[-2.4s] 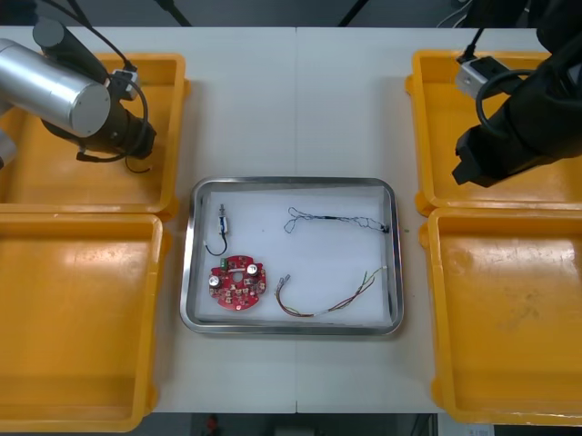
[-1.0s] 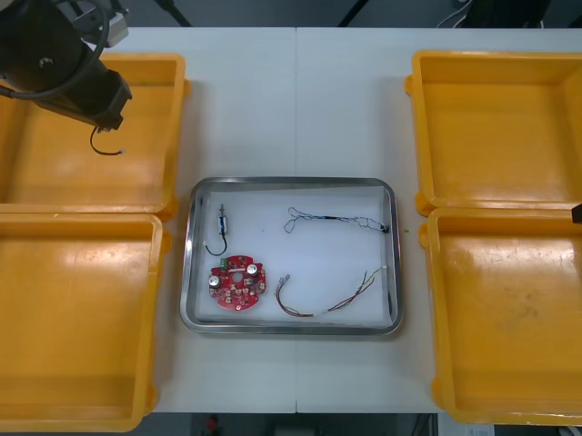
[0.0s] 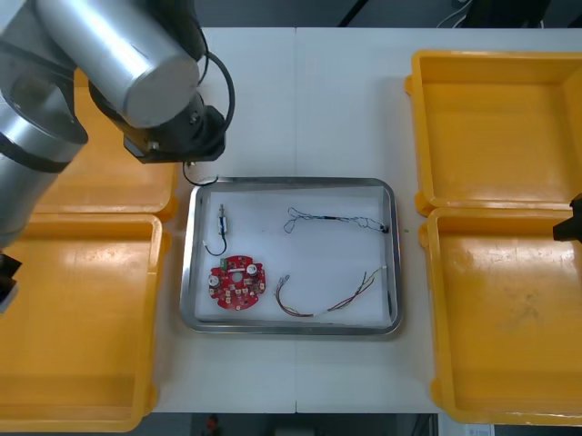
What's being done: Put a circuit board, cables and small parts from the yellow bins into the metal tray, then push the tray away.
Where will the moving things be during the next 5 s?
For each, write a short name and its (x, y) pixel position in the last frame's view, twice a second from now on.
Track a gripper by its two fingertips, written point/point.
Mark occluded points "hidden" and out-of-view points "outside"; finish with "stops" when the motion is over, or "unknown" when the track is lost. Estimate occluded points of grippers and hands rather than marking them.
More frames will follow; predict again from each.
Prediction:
small metal motor with black wire: (193, 153) (222, 184) (232, 202) (242, 221) (247, 228) (247, 230) hidden (247, 230) stops
robot's left gripper: (196, 157)/(187, 158) (222, 185)/(213, 186) (233, 203)/(225, 203) (245, 226)/(236, 225) (249, 230)/(241, 229) (259, 228)/(234, 225) (262, 224)/(231, 219) (203, 160)/(167, 159) (117, 150)/(79, 148) (44, 190)/(6, 189) (22, 237)/outside
robot's right gripper: (554, 235)/outside (554, 238)/outside (553, 238)/outside (553, 238)/outside (553, 238)/outside (553, 238)/outside (553, 238)/outside (553, 238)/outside (540, 246)/(575, 250) (463, 252)/(492, 245) (400, 274)/(423, 255)

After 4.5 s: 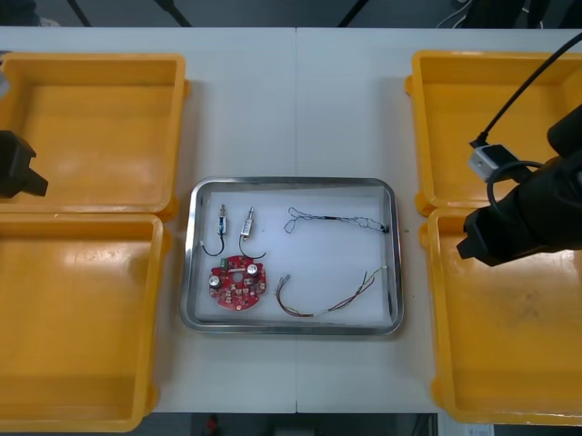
small metal motor with black wire: (247, 230) (247, 230) (247, 230) (247, 230) (247, 230) (248, 231) (250, 225) (255, 197) (259, 164) (262, 134) (259, 109)
metal tray: (292, 256) (292, 256) (292, 256) (292, 256) (292, 256) (292, 257) (294, 250) (299, 219) (302, 184) (302, 152) (299, 124)
small blue-labelled motor with black wire: (220, 229) (220, 229) (220, 229) (220, 229) (220, 229) (220, 230) (222, 224) (228, 196) (232, 163) (235, 133) (233, 109)
red circuit board: (237, 282) (237, 282) (237, 282) (237, 282) (237, 282) (237, 283) (240, 276) (246, 246) (250, 209) (252, 176) (251, 150)
blue and black twisted cable: (335, 220) (335, 220) (335, 220) (335, 220) (335, 220) (335, 221) (337, 215) (341, 187) (343, 154) (342, 125) (337, 99)
multicoloured cable: (327, 298) (327, 298) (327, 298) (327, 298) (327, 298) (328, 299) (330, 292) (334, 259) (335, 221) (334, 187) hidden
robot's left gripper: (44, 190)/(6, 189) (22, 237)/outside (18, 254)/outside (21, 258)/outside (25, 257)/outside (25, 257)/outside (21, 257)/outside stops
robot's right gripper: (463, 252)/(492, 245) (400, 274)/(423, 255) (334, 305)/(344, 274) (302, 347)/(304, 314) (291, 352)/(292, 320) (290, 343)/(290, 324) (289, 332)/(290, 321) (301, 288)/(301, 279) (301, 245)/(302, 237) (303, 209)/(303, 202) (299, 184)/(300, 177)

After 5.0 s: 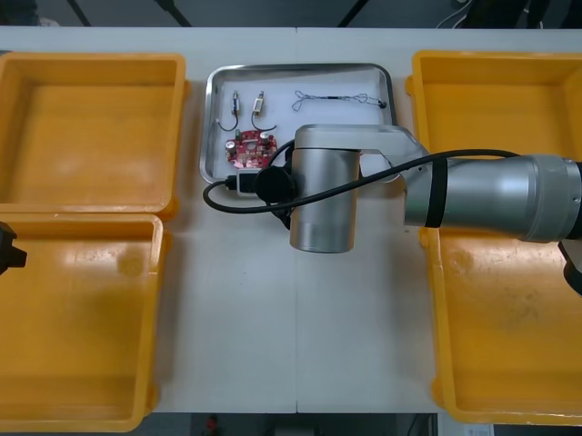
small metal motor with black wire: (259, 109) (264, 84) (258, 68) stops
metal tray: (299, 124) (301, 98) (295, 83) stops
small blue-labelled motor with black wire: (233, 109) (238, 83) (234, 67) stops
red circuit board: (251, 150) (255, 121) (249, 105) stops
blue and black twisted cable: (337, 99) (340, 76) (333, 62) (331, 60) (331, 61) hidden hidden hidden (331, 61) stops
robot's right gripper: (299, 184)/(300, 177) (299, 155)/(300, 149) (289, 134)/(289, 128) (285, 143)/(286, 122) (281, 156)/(283, 127) (311, 155)/(324, 124) (367, 173)/(394, 152) (435, 187)/(467, 179) (512, 210)/(547, 211) (552, 226)/outside (549, 221)/outside

